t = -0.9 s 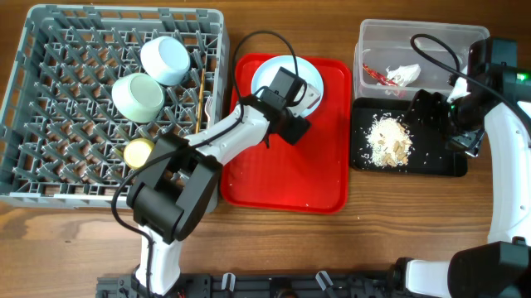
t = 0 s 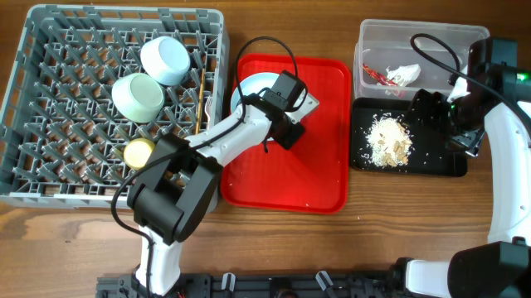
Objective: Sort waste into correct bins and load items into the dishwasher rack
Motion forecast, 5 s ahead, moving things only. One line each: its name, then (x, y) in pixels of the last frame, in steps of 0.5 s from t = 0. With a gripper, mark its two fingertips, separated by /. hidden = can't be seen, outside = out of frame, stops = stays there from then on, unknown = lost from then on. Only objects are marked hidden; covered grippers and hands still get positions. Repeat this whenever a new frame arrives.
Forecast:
light blue plate: (263, 106) (254, 73) (207, 61) (204, 82) (179, 92) (175, 92) (184, 86) (209, 82) (210, 85) stops
robot's left gripper: (291, 132)/(292, 132) (276, 79)/(276, 79) (210, 40)/(210, 40) (207, 56)/(216, 51) (167, 63)/(205, 55) (106, 86)/(109, 83) (152, 82)/(152, 82) (198, 67)/(200, 66) (189, 61)/(204, 56) (150, 143)/(194, 132) (144, 177)/(191, 175)
robot's right gripper: (404, 122)/(445, 143) (404, 122)/(445, 143) (404, 122)/(445, 143) (404, 122)/(445, 143) (395, 110)/(433, 131) (380, 103)/(417, 120) (380, 103)/(417, 120) (380, 103)/(417, 120) (382, 89)/(419, 103) (390, 116)/(433, 127) (402, 144)/(450, 152)

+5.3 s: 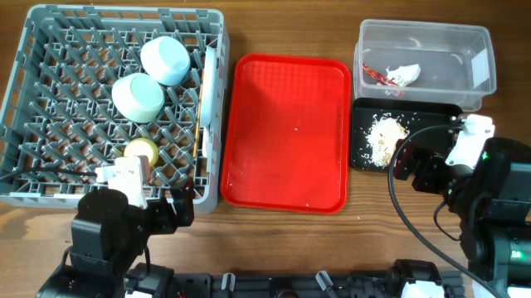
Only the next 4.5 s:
robot's left gripper: (144, 183)/(191, 180) (144, 183)/(191, 180) (144, 183)/(191, 180) (144, 183)/(191, 180) (144, 183)/(191, 180) (132, 164)/(176, 161) (142, 158)/(184, 157) stops
robot's right gripper: (399, 142)/(446, 150) (411, 161)/(465, 163) (386, 147)/(434, 140) (372, 154)/(415, 150) stops

